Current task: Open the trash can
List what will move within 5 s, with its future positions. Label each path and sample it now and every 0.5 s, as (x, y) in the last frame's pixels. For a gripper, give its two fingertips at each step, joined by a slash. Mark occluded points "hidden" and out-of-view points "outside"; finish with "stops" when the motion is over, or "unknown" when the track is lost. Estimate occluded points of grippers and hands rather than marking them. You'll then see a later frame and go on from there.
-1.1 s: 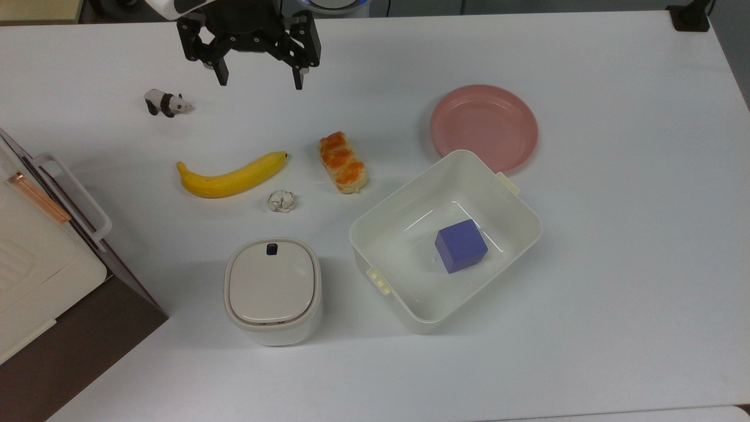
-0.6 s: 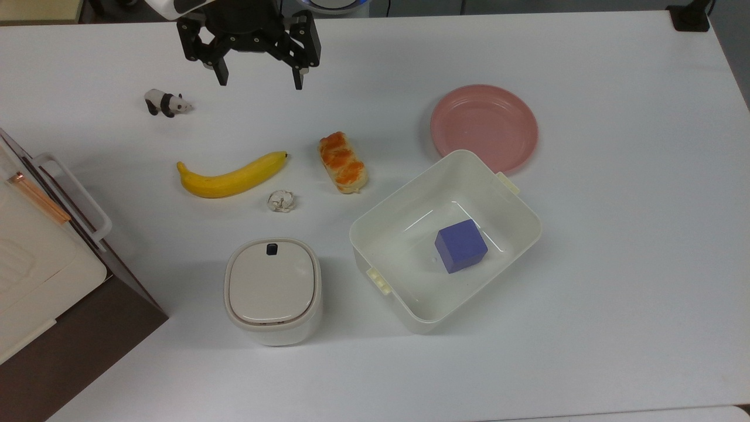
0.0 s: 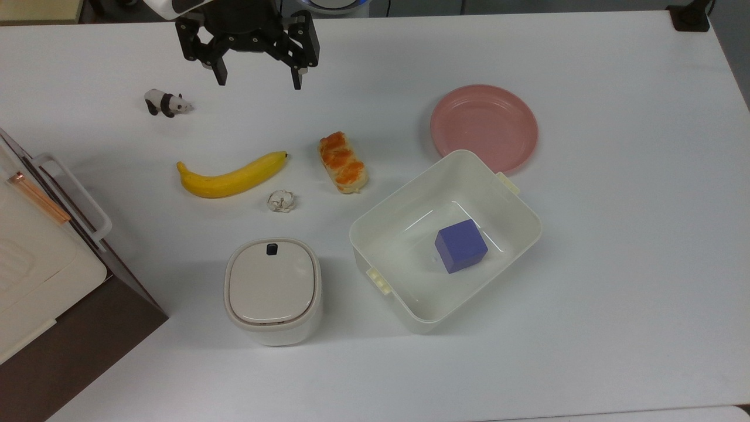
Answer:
gripper: (227, 81)/(296, 85) (225, 81)/(293, 85) (224, 81)/(292, 85) (224, 81)/(292, 85) (224, 81)/(292, 85) (224, 82)/(292, 86) (240, 81)/(302, 80) (268, 104)/(279, 104) (259, 161)/(259, 162) (288, 216)/(289, 217) (282, 235)/(283, 235)

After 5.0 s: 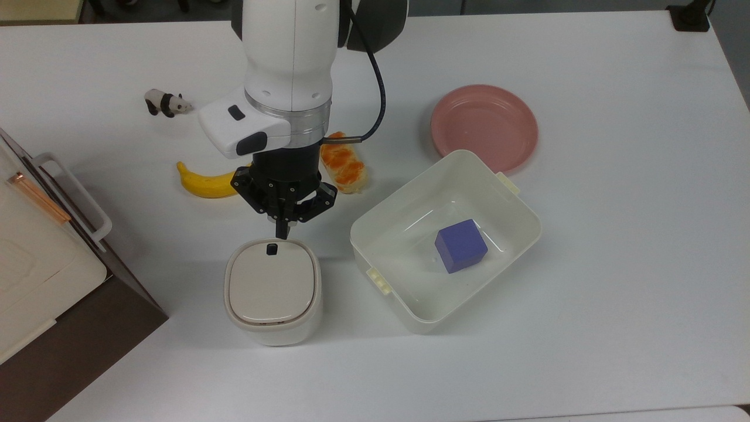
gripper: (283, 235)/(284, 235) (276, 245)/(277, 245) (267, 252)/(267, 252) (262, 253)/(263, 253) (269, 255)/(269, 255) (261, 252)/(262, 252) (253, 200)/(253, 200) (267, 133)/(268, 133) (275, 95)/(277, 95) (247, 91)/(300, 94) (230, 81)/(297, 85)

